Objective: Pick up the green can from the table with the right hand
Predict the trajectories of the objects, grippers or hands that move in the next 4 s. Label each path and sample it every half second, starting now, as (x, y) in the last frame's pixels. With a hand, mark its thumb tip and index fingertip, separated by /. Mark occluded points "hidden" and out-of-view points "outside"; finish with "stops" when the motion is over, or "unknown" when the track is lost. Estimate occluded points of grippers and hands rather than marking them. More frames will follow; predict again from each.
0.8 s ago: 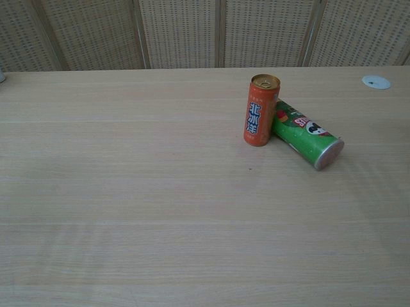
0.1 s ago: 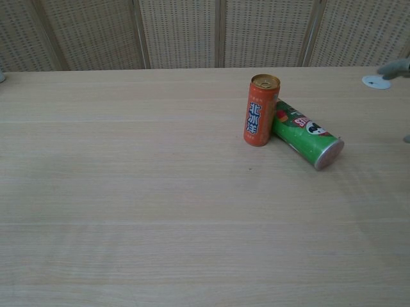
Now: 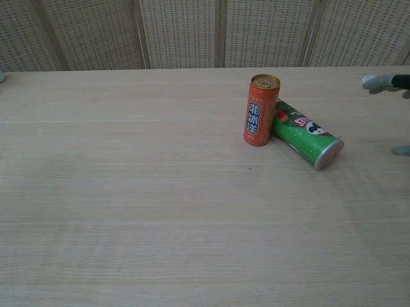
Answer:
green chip can: (303, 133) (303, 133) (303, 133) (303, 133) (303, 129) (306, 129) (319, 110) (356, 46) (374, 0)
right robot hand: (391, 152)/(363, 86) (339, 160)/(321, 98) (314, 153)/(305, 98) (294, 152)/(291, 103) (290, 151)/(291, 103) (296, 152)/(297, 106) (313, 136)/(316, 90) (349, 80)/(367, 24) (374, 10)/(387, 0)

